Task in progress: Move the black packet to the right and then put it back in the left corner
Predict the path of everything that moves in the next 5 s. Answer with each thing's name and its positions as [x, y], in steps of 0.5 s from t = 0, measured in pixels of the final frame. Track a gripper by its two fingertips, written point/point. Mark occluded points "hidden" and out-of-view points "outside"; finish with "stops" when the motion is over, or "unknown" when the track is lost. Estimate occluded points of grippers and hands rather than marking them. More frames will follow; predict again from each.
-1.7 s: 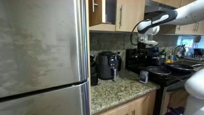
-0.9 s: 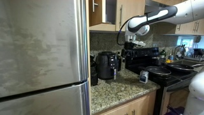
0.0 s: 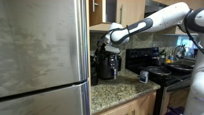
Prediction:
black packet: [91, 70] [91, 70] [91, 70] [91, 70] [92, 70] [98, 70] [109, 67] [123, 60] [135, 54] [141, 51] [138, 54]
gripper: [103, 60]/[96, 59] [99, 58]/[92, 57] [94, 58]/[87, 57] [93, 57]/[88, 57] [98, 57]/[96, 57] [103, 56]/[102, 56] [113, 52]/[113, 52] [126, 43]/[126, 43] [137, 34]/[136, 34] [144, 32]/[144, 32] [140, 39]/[140, 39]

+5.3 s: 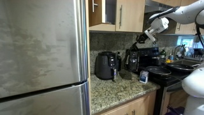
black packet: [132, 59] [128, 64] [127, 67] stops
gripper: [135, 44]/[135, 44] [130, 51]/[130, 51] [130, 56]/[129, 55] [135, 54]/[130, 53] [136, 48]/[129, 45] [137, 49]/[130, 47] [141, 48]/[134, 45] [140, 53]/[132, 50] [138, 55]/[131, 52] [133, 57]/[126, 55] [131, 57]/[127, 56]

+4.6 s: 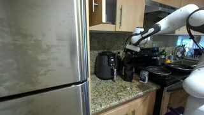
black packet: [127, 67] [127, 67] [127, 67] [130, 67] [132, 66] [134, 65] [141, 68] [137, 73] [125, 73] [112, 73] [105, 73]
gripper: [132, 57]/[126, 55] [131, 57]/[128, 56] [130, 57]/[129, 57] [132, 55]/[132, 55] [134, 52]/[133, 52] [133, 50]/[132, 50] [141, 49]/[140, 49] [132, 56]/[132, 56] [123, 49]/[123, 49] [115, 60]/[115, 60] [104, 55]/[103, 55]

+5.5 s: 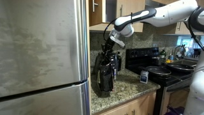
black packet: [104, 73] [99, 73] [91, 72] [93, 75] [91, 73] [89, 71] stops
gripper: [103, 56]/[103, 56] [99, 58]/[99, 58] [93, 57]/[93, 57] [95, 62]/[94, 62] [92, 60]/[91, 60] [89, 60]/[89, 60] [88, 60]/[88, 60] [87, 60]/[87, 60] [89, 59]/[87, 58] [96, 59]/[91, 58] [96, 64]/[91, 61]

